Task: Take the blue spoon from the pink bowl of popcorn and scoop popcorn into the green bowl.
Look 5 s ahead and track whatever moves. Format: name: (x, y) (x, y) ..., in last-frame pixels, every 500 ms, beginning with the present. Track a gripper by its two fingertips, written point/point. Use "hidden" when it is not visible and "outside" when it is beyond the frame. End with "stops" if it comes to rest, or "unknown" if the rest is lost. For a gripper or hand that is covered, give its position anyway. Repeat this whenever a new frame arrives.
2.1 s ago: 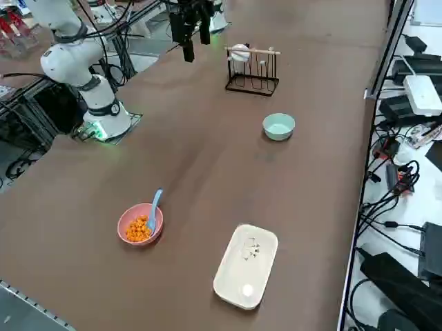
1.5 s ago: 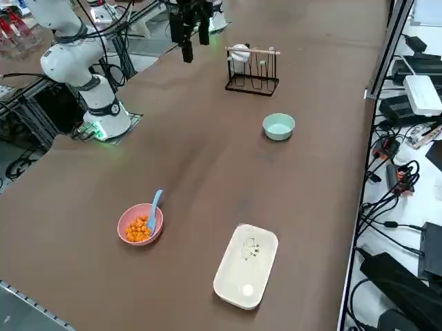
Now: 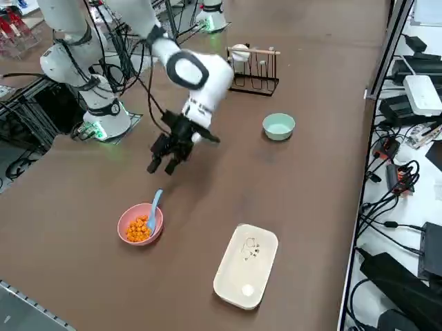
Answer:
blue spoon: (153, 213) (153, 213) (153, 213) (153, 213) (153, 213) (153, 211) (152, 209) (160, 200) (175, 184) (216, 143) (244, 119)
small portion of orange popcorn: (146, 227) (146, 227) (146, 227) (146, 227) (146, 227) (145, 225) (145, 223) (152, 214) (167, 197) (212, 156) (242, 132)
gripper: (150, 170)/(168, 172) (154, 188)/(168, 193) (150, 190)/(163, 195) (150, 194)/(160, 198) (151, 198)/(157, 200) (151, 198)/(152, 199) (153, 190)/(154, 191) (157, 184)/(158, 186) (179, 160)/(180, 162) (218, 118)/(219, 121) (246, 96)/(246, 98)

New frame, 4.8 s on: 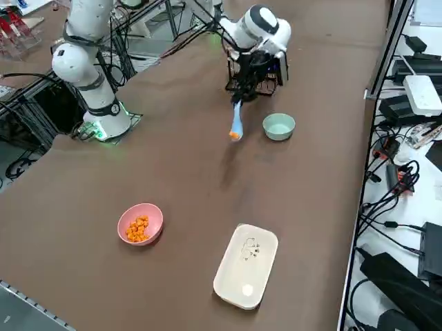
blue spoon: (237, 122) (250, 115) (264, 108) (273, 103) (269, 103) (265, 104) (247, 118) (215, 146) (169, 181) (155, 197) (146, 210)
small portion of orange popcorn: (234, 135) (249, 128) (264, 121) (275, 116) (274, 121) (273, 126) stops
gripper: (233, 104)/(234, 106) (256, 89)/(257, 91) (267, 87)/(268, 89) (267, 88)/(268, 90) (267, 92)/(268, 93) (268, 88)/(270, 88) (244, 93)/(245, 94) (216, 125)/(218, 126) (172, 160)/(174, 161) (146, 188)/(148, 189) (138, 187)/(150, 192)

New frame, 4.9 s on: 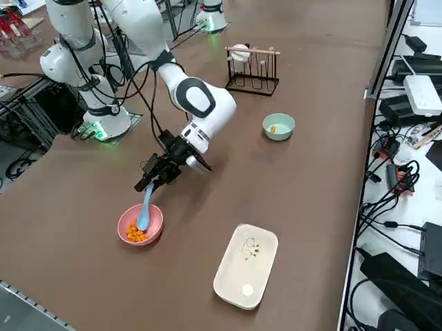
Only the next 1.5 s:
blue spoon: (145, 209) (148, 212) (152, 214) (155, 217)
gripper: (138, 189)/(147, 193) (146, 177)/(165, 184) (161, 159)/(183, 160) (183, 122)/(207, 111)

